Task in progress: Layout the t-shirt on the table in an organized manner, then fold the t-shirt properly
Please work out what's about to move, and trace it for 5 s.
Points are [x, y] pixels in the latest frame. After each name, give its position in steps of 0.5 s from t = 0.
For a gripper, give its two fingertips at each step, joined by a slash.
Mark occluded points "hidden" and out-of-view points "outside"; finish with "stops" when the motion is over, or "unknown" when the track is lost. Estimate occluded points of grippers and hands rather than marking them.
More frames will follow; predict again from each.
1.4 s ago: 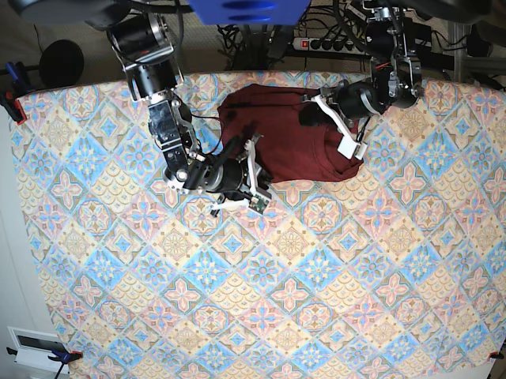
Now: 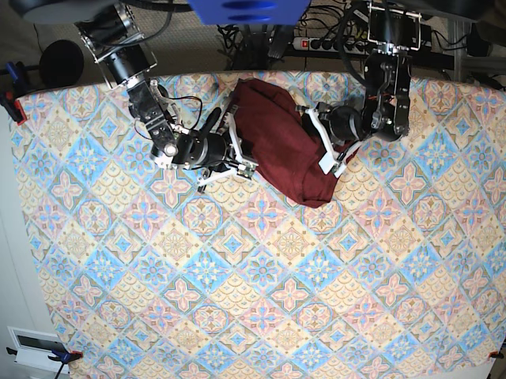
maroon t-shirt: [285, 142] [267, 158] [255, 167] stops
robot's left gripper: [306, 126]/[305, 126] [283, 179]/[283, 179] [305, 196]/[304, 196] [250, 191]/[249, 191] [265, 179]/[264, 179] [277, 184]/[277, 184] [301, 209]/[300, 209] [280, 194]/[279, 194] [283, 190]/[283, 190] [311, 208]/[310, 208] [380, 198]/[379, 198]
robot's right gripper: [244, 150]/[243, 151] [218, 147]/[217, 149] [217, 145]/[215, 147] [236, 133]/[235, 135] [235, 133]/[234, 135] [241, 123]/[240, 125] [228, 154]/[227, 155] [226, 171]/[225, 172] [221, 182]/[220, 183] [202, 201]/[201, 202] [273, 166]/[273, 166]

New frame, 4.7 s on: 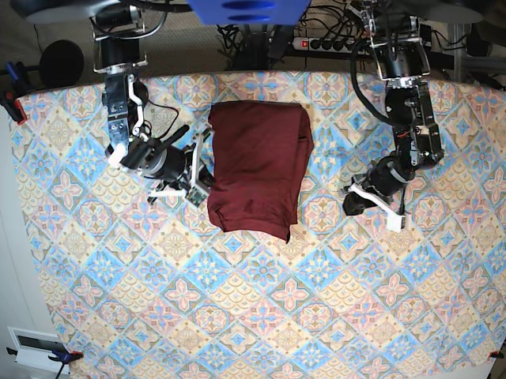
maroon t-shirt: [258, 167] [258, 167] [258, 167] [223, 178] [189, 191] [160, 208] stops
robot's left gripper: [339, 213]/[338, 213] [391, 184]/[391, 185] [403, 176]/[402, 176] [403, 177]/[402, 177] [402, 178]/[402, 178] [401, 177]/[401, 178] [397, 176]/[396, 176] [404, 140]/[403, 140] [418, 56]/[417, 56] [398, 22]/[397, 22] [363, 10]/[363, 11]
robot's right gripper: [206, 184]/[206, 185] [297, 160]/[297, 160] [303, 149]/[303, 149] [258, 156]/[258, 156] [209, 183]/[209, 183] [191, 199]/[191, 199] [179, 199]/[179, 199] [139, 121]/[139, 121] [112, 52]/[112, 52] [139, 0]/[139, 0] outside

